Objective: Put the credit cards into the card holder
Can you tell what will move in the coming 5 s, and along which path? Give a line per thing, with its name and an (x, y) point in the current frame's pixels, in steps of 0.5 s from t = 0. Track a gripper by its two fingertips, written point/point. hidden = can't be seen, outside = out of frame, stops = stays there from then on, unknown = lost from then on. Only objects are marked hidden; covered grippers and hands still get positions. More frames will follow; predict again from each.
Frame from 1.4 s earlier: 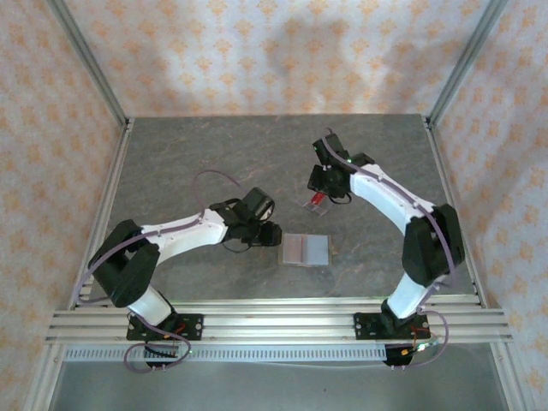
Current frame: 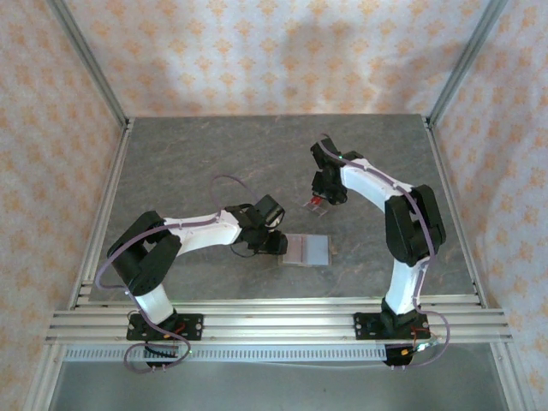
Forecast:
red credit card: (317, 199) (317, 199) (318, 199) (319, 198) (322, 192) (318, 201) (312, 223) (309, 234) (308, 237) (308, 240) (310, 247)
robot's right gripper: (321, 195)/(327, 197) (323, 195)/(325, 196) (324, 195)/(327, 196) (325, 194)/(326, 194) (327, 189)/(327, 189) (325, 197)/(325, 197) (320, 225)/(320, 225) (313, 234)/(313, 234) (314, 237)/(314, 237) (316, 241)/(316, 241) (319, 249)/(319, 249)

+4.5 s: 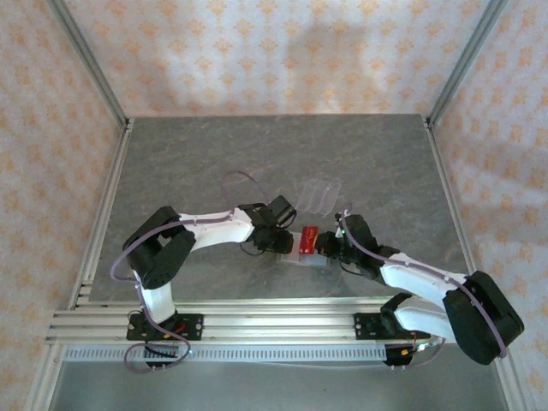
red credit card: (308, 240) (310, 247) (309, 251) (306, 250) (305, 250) (303, 249) (302, 247) (301, 247) (299, 247) (296, 247) (294, 247)
robot's right gripper: (316, 241)/(316, 241) (319, 249)/(319, 249) (318, 254)/(318, 254) (315, 253)/(315, 253) (314, 252)/(314, 252) (314, 248)/(314, 248) (312, 249)/(312, 249) (311, 249)/(311, 249) (311, 252)/(311, 252) (306, 248)/(306, 248) (304, 248)/(304, 248)

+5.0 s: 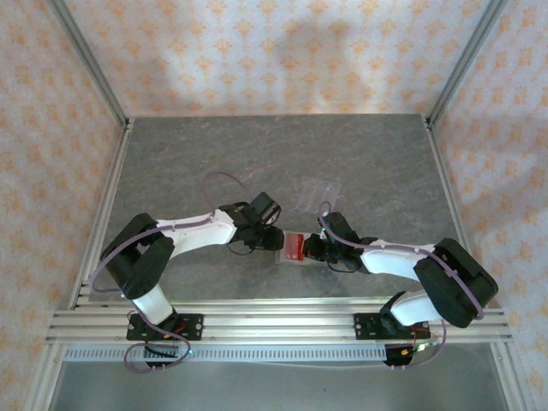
robot's right gripper: (304, 248)/(304, 248) (303, 247)/(303, 247) (299, 247)/(299, 247) (303, 243)/(303, 243) (304, 247)/(304, 247) (298, 246)/(299, 246) (321, 231)/(334, 236) (322, 243)/(337, 248) (326, 243)/(341, 246) (334, 241)/(338, 242) (330, 236)/(330, 236)

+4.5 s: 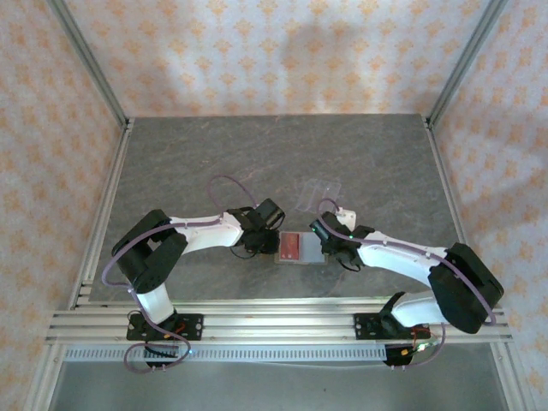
beige folding card holder: (301, 247) (301, 246) (294, 244) (288, 239) (289, 233) (289, 233) (291, 234) (294, 235) stops
robot's left gripper: (271, 250)/(274, 250) (272, 250)/(275, 250) (272, 250)/(275, 250) (269, 250)/(275, 249) (255, 262)/(262, 261) (255, 237)/(263, 236) (273, 240)/(277, 240) (272, 243)/(275, 243) (259, 240)/(263, 240) (273, 244)/(277, 244) (272, 246)/(276, 246)
robot's right gripper: (334, 241)/(339, 242) (330, 236)/(330, 236) (290, 233)/(290, 233) (273, 231)/(276, 234) (278, 212)/(290, 218) (300, 231)/(303, 232) (297, 240)/(302, 241) (301, 224)/(315, 227) (295, 232)/(309, 234) stops

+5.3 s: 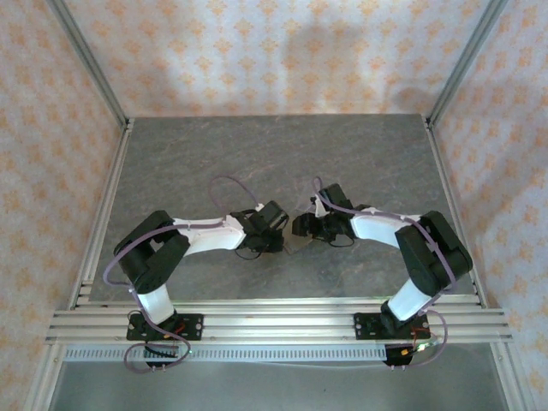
beige folding card holder: (295, 235) (296, 233) (314, 229) (320, 224) (310, 231) (303, 247) (303, 247) (303, 247) (303, 247) (302, 249) (298, 251)
robot's left gripper: (273, 246)/(276, 246) (275, 245)/(279, 245) (273, 245)/(279, 246) (241, 248)/(250, 248) (223, 241)/(233, 239) (226, 242)/(236, 240) (279, 243)/(289, 245) (285, 246)/(295, 248) (285, 246)/(295, 248) (285, 248)/(294, 250) (283, 243)/(293, 245)
robot's right gripper: (293, 232)/(308, 235) (292, 230)/(301, 233) (307, 229)/(307, 230) (343, 226)/(343, 226) (307, 239)/(311, 238) (299, 236)/(319, 235) (324, 238)/(340, 240) (317, 236)/(326, 237) (320, 238)/(322, 238) (316, 236)/(316, 236) (314, 241)/(314, 241)

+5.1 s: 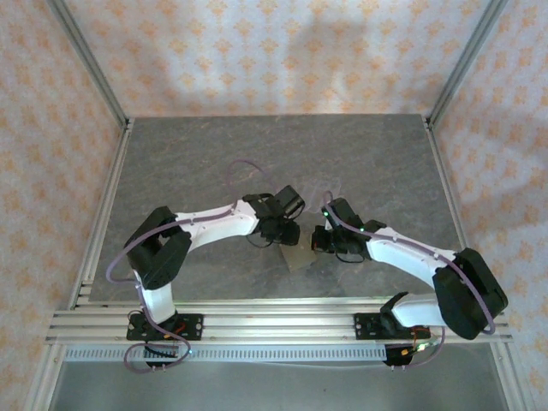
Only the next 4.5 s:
robot's left gripper: (284, 238)/(294, 240) (289, 240)/(297, 241) (292, 245)/(300, 248) (278, 259)/(287, 261) (276, 271)/(284, 273) (287, 261)/(295, 263) stops
robot's right gripper: (314, 242)/(314, 242) (313, 241)/(313, 241) (313, 240)/(313, 240) (313, 241)/(313, 241) (314, 244)/(314, 244) (312, 246)/(312, 246) (311, 247)/(311, 247) (307, 248)/(307, 248) (303, 250)/(303, 250) (302, 250)/(302, 250)

